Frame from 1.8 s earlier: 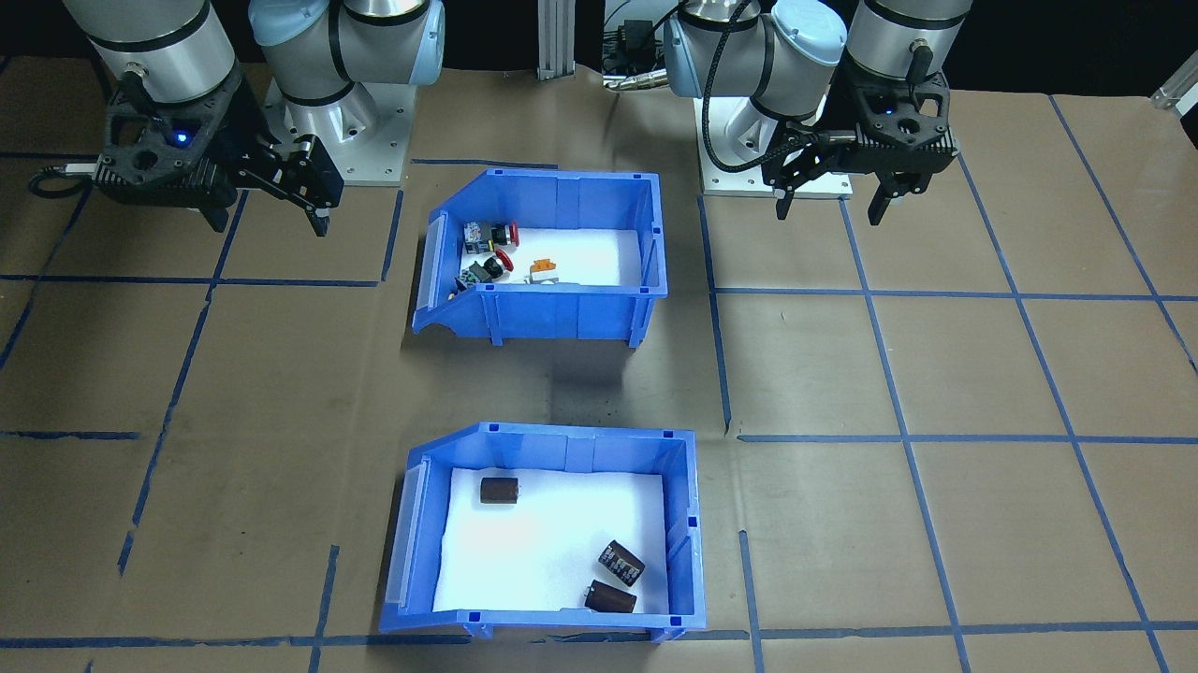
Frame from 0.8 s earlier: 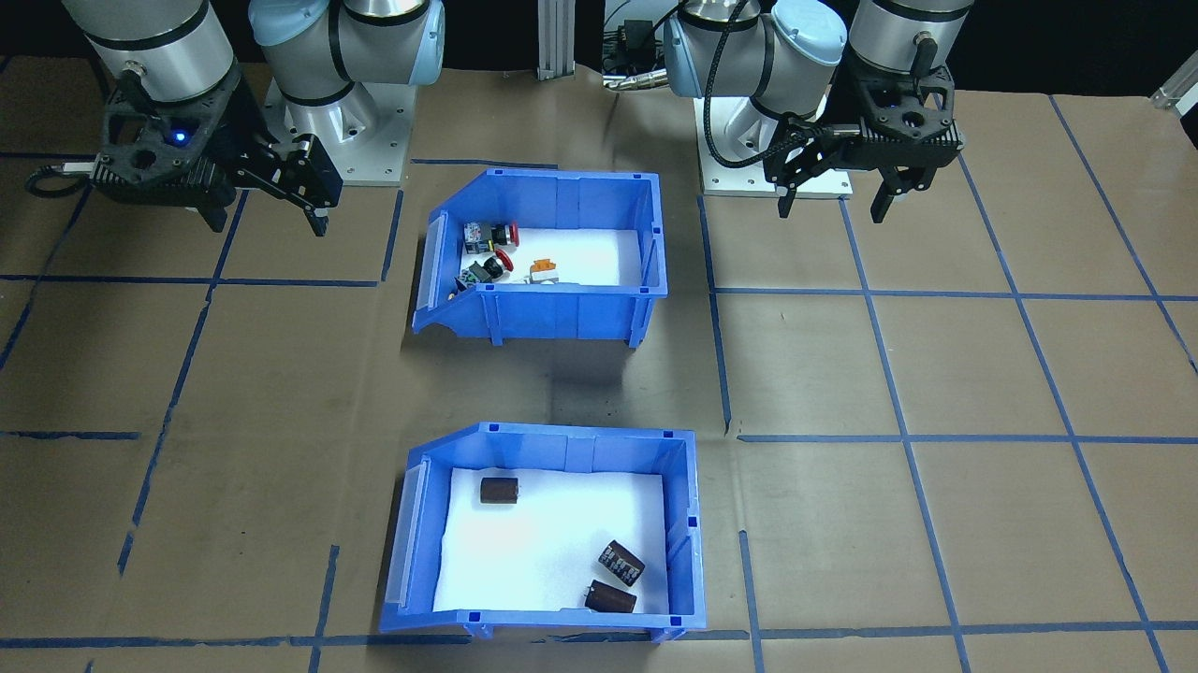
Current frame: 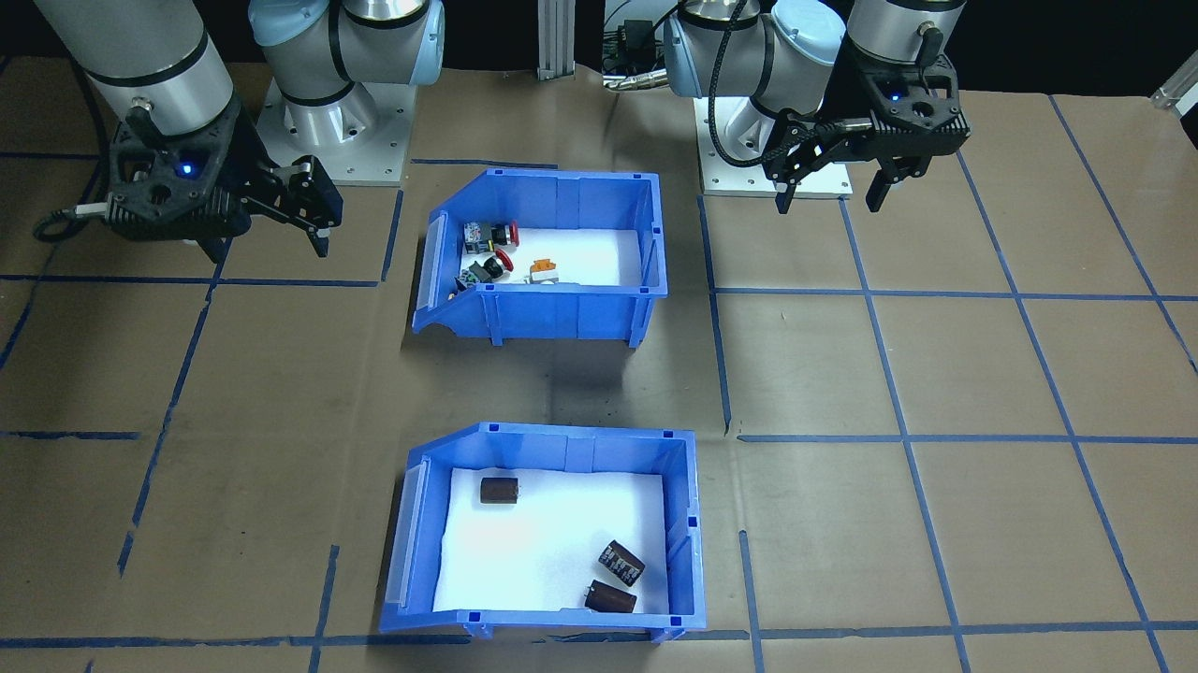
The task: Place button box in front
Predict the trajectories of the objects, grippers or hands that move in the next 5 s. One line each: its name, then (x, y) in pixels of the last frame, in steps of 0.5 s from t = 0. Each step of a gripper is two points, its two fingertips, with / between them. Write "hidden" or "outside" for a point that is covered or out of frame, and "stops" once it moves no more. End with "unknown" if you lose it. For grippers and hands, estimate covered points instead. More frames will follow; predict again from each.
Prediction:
blue bin with push buttons: (543, 256) (543, 256) (543, 256) (543, 256) (543, 256) (543, 256) (543, 256) (541, 255) (556, 263) (580, 277) (579, 346)
blue bin with black capacitors: (545, 531) (545, 531) (545, 531) (545, 531) (545, 531) (545, 531) (545, 531) (546, 532) (479, 538) (373, 546) (289, 522)
left gripper: (217, 260)/(324, 256) (248, 346)/(338, 332) (279, 433)/(351, 407) (442, 492)/(468, 459) (518, 504)/(526, 474) (551, 501)/(555, 477) (584, 497)/(584, 480) (584, 486)/(584, 474) (513, 484)/(515, 472) (403, 486)/(407, 473) (301, 461)/(307, 448)
right gripper: (782, 213)/(874, 211) (738, 200)/(815, 192) (693, 187)/(756, 174) (643, 174)/(673, 155) (613, 177)/(629, 158) (591, 187)/(600, 169) (569, 196)/(571, 179) (568, 199)/(570, 186) (580, 209)/(581, 198) (599, 224)/(600, 213) (605, 292)/(605, 281)

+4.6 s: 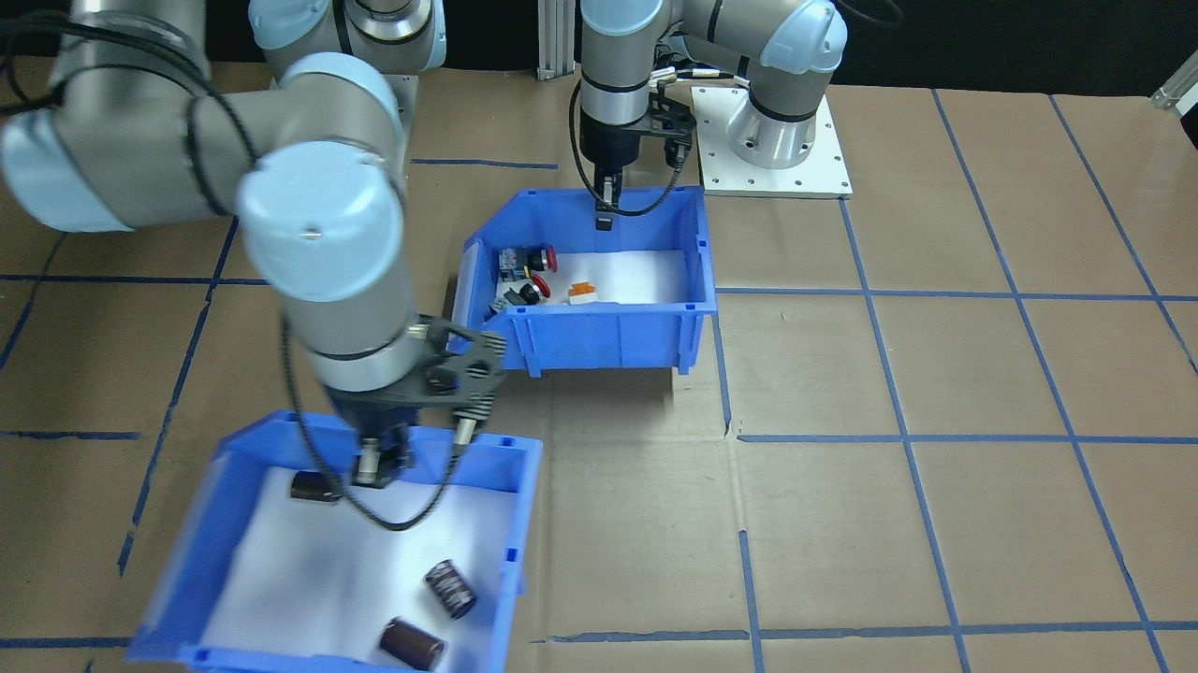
blue bin with push buttons: (586, 280) (576, 371) (566, 461) (556, 551) (518, 548) (507, 545) stops
blue bin with black capacitors: (344, 548) (268, 512) (192, 477) (116, 441) (123, 434) (133, 417) (146, 394) (177, 365) (222, 339) (280, 319) (338, 299)
left gripper: (372, 486)/(378, 473) (274, 451)/(280, 439) (177, 416)/(182, 404) (79, 381)/(84, 370) (84, 371)/(89, 360) (95, 353)/(101, 342) (113, 329)/(118, 319) (151, 300)/(155, 290) (206, 273)/(210, 264) (280, 253)/(283, 244) (353, 233)/(355, 224)
right gripper: (605, 228)/(605, 217) (605, 317)/(605, 305) (606, 405)/(606, 393) (606, 494)/(606, 480) (567, 492)/(567, 479) (556, 490)/(556, 477) (556, 488)/(556, 474) (562, 474)/(562, 451) (593, 430)/(606, 404) (664, 341)/(714, 326) (736, 253)/(822, 249)

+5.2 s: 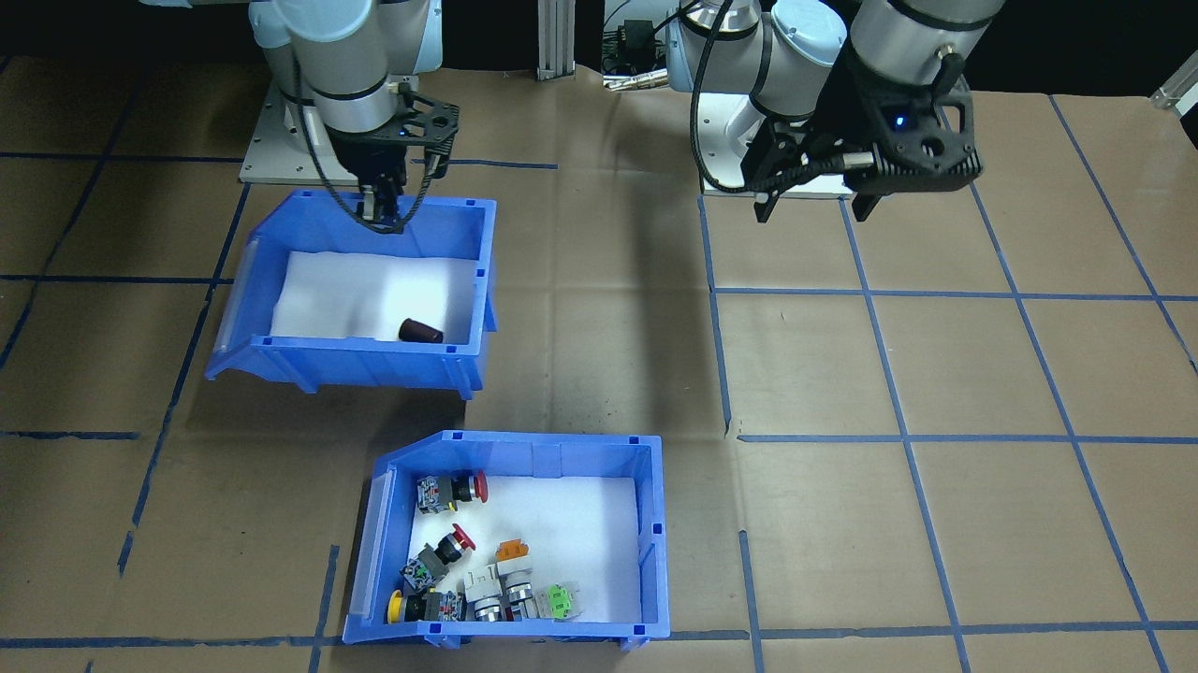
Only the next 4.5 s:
blue bin with black capacitors: (359, 292) (401, 293) (443, 295) (485, 297) stops
left gripper: (380, 226)/(382, 217) (423, 232)/(424, 222) (466, 239)/(467, 228) (509, 245)/(509, 234) (480, 234)/(483, 216) (443, 225)/(453, 201) (341, 238)/(397, 213) (253, 249)/(347, 226) (234, 253)/(333, 243) (215, 257)/(318, 261)
right gripper: (762, 221)/(861, 221) (761, 210)/(859, 212) (761, 199)/(857, 203) (760, 189)/(855, 194) (759, 187)/(854, 193) (758, 185)/(853, 193) (757, 188)/(852, 196) stops

